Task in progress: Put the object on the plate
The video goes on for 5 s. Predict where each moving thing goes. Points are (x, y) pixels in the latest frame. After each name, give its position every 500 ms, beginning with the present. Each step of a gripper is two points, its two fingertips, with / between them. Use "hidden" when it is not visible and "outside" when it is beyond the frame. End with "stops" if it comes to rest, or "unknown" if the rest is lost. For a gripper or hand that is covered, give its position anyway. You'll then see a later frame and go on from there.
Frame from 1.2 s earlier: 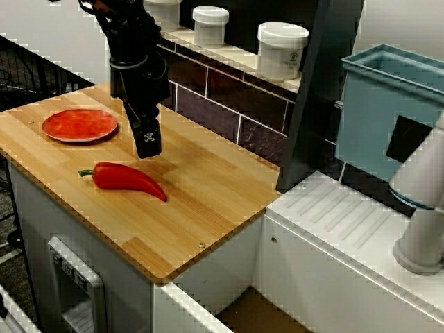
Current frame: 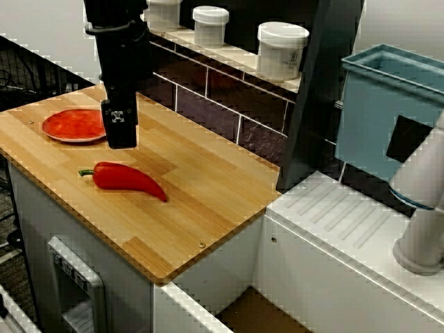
red chili pepper: (123, 178) (123, 178) (124, 179) (125, 181) (125, 186) (125, 186) (123, 186) (120, 182) (114, 155) (104, 122) (93, 89)
black robot gripper: (123, 146)/(126, 123) (126, 166)/(130, 142) (127, 183)/(131, 159) (125, 191)/(130, 171) (125, 193)/(129, 178) (123, 195)/(128, 179) (122, 198)/(126, 182) (121, 192)/(125, 178) (116, 164)/(119, 151) (107, 130)/(109, 118) (97, 96)/(98, 85)

